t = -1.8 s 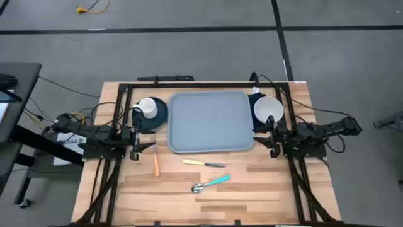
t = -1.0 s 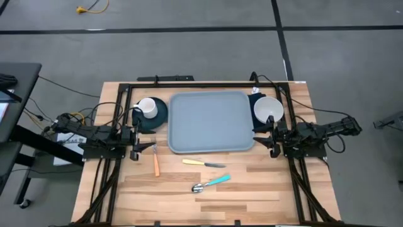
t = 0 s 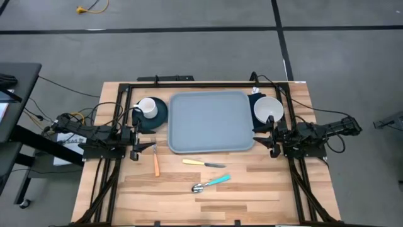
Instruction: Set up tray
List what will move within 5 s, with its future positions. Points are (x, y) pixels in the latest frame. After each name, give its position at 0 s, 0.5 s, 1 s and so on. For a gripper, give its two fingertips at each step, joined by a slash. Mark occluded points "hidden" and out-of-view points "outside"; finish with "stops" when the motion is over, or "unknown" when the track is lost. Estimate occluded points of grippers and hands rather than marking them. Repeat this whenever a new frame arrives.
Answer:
robot's left gripper: (156, 134)/(156, 143) (156, 134)/(156, 143) (156, 134)/(156, 143) (156, 130)/(156, 139) (156, 132)/(156, 142) (151, 122)/(151, 132) (153, 111)/(158, 119) (156, 109)/(159, 117) (152, 105)/(154, 112) (149, 111)/(151, 118) (147, 109)/(150, 116)
robot's right gripper: (252, 138)/(252, 131) (252, 138)/(252, 131) (252, 138)/(252, 131) (253, 138)/(252, 131) (257, 134)/(256, 126) (255, 135)/(255, 127) (255, 131)/(255, 123) stops

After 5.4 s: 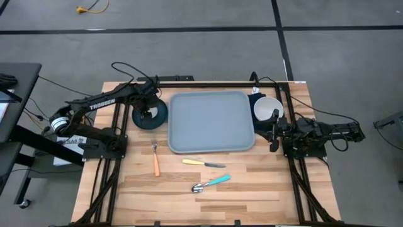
white mug: (147, 108) (147, 109) (147, 109) (148, 104) (161, 99) (174, 97) (177, 98) stops
robot's left gripper: (148, 109)/(149, 117) (146, 112)/(148, 119) (146, 113)/(147, 118) (146, 113)/(146, 114) (162, 105)/(162, 105) (175, 109)/(175, 109) (177, 108)/(177, 108) (179, 107)/(179, 107) (179, 107)/(179, 107) (179, 106)/(178, 108) (180, 104)/(178, 108)

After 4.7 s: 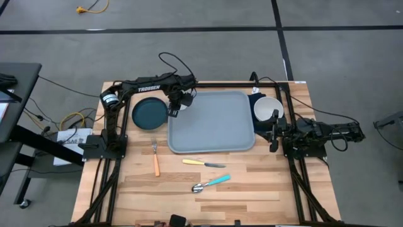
robot's left gripper: (178, 105)/(177, 109) (179, 103)/(177, 108) (170, 100)/(169, 105) (164, 97)/(165, 102) (150, 121)/(151, 126) (157, 125)/(159, 130) (159, 122)/(161, 128) (157, 121)/(160, 127) stops

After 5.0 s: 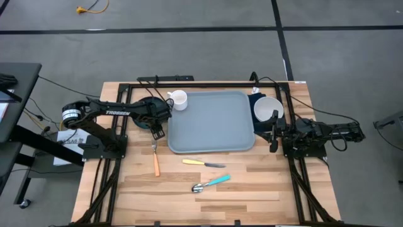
dark teal plate: (150, 113) (149, 112) (148, 110) (149, 109) (161, 114) (179, 120) (192, 126) stops
robot's left gripper: (155, 122)/(157, 128) (156, 125)/(156, 125) (153, 124)/(153, 125) (158, 121)/(158, 121) (161, 138)/(161, 138) (173, 139)/(173, 139) (183, 142)/(183, 142) (182, 142)/(182, 142) (181, 142)/(181, 142) (183, 140)/(180, 144) (182, 136)/(180, 143)

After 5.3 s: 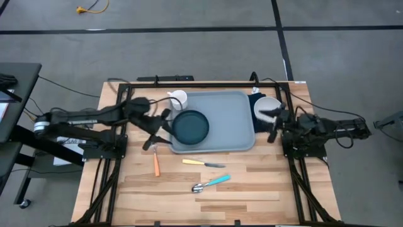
white bowl: (269, 110) (269, 110) (269, 110) (269, 110) (269, 110) (269, 110) (270, 111) (275, 107) (259, 99) (223, 100) (201, 112)
robot's right gripper: (256, 117)/(259, 110) (253, 109)/(257, 103) (263, 112)/(266, 105) (263, 119)/(264, 113) (261, 125)/(262, 119) (261, 126)/(263, 120) (263, 126)/(265, 122) (272, 120)/(272, 120) (258, 110)/(258, 110) (223, 118)/(223, 118) (210, 125)/(210, 125)

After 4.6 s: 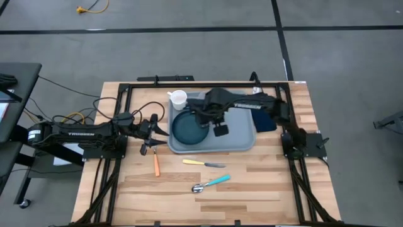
white bowl: (214, 102) (198, 114) (193, 122) (191, 124) stops
robot's right gripper: (216, 119)/(216, 119) (209, 128)/(209, 128) (204, 134)/(204, 134) (203, 134)/(203, 134) (202, 133)/(202, 133) (203, 133)/(203, 133) (202, 134)/(202, 134) (203, 134)/(202, 133) (202, 135)/(201, 133) (202, 134)/(200, 132) (205, 132)/(204, 130)

